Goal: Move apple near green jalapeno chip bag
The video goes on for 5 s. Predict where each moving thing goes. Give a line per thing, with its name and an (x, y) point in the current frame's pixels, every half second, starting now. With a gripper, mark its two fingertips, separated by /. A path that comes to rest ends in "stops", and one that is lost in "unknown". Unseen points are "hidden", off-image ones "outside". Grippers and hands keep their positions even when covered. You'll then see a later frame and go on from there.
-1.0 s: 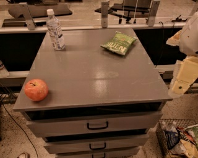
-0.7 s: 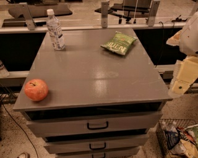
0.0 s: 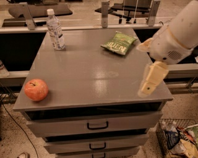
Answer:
red apple: (36, 90) (36, 90) (36, 90) (36, 90) (36, 90) (36, 90) (36, 90) (35, 89) (39, 87) (51, 79) (61, 75)
robot gripper: (142, 94)/(137, 48) (102, 90)/(100, 47) (87, 88)/(88, 47) (78, 90)/(80, 49) (54, 94)/(57, 55) (44, 99)/(48, 61) (34, 106)/(39, 67) (31, 103)/(34, 77) (33, 98)/(37, 78) (44, 90)/(49, 70) (54, 86)/(60, 67)

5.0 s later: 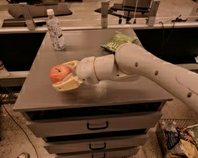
red apple: (61, 75) (66, 72) (82, 64) (101, 58) (120, 51) (133, 48) (135, 51) (136, 53) stops
robot gripper: (54, 86)/(60, 67) (59, 83)/(65, 64) (75, 76)/(81, 56) (93, 68)/(100, 50) (112, 60)/(119, 44) (125, 55)/(133, 42) (127, 57)/(135, 46) (128, 58)/(136, 48) (128, 57)/(136, 48) (125, 62)/(143, 44) (127, 61)/(146, 38)

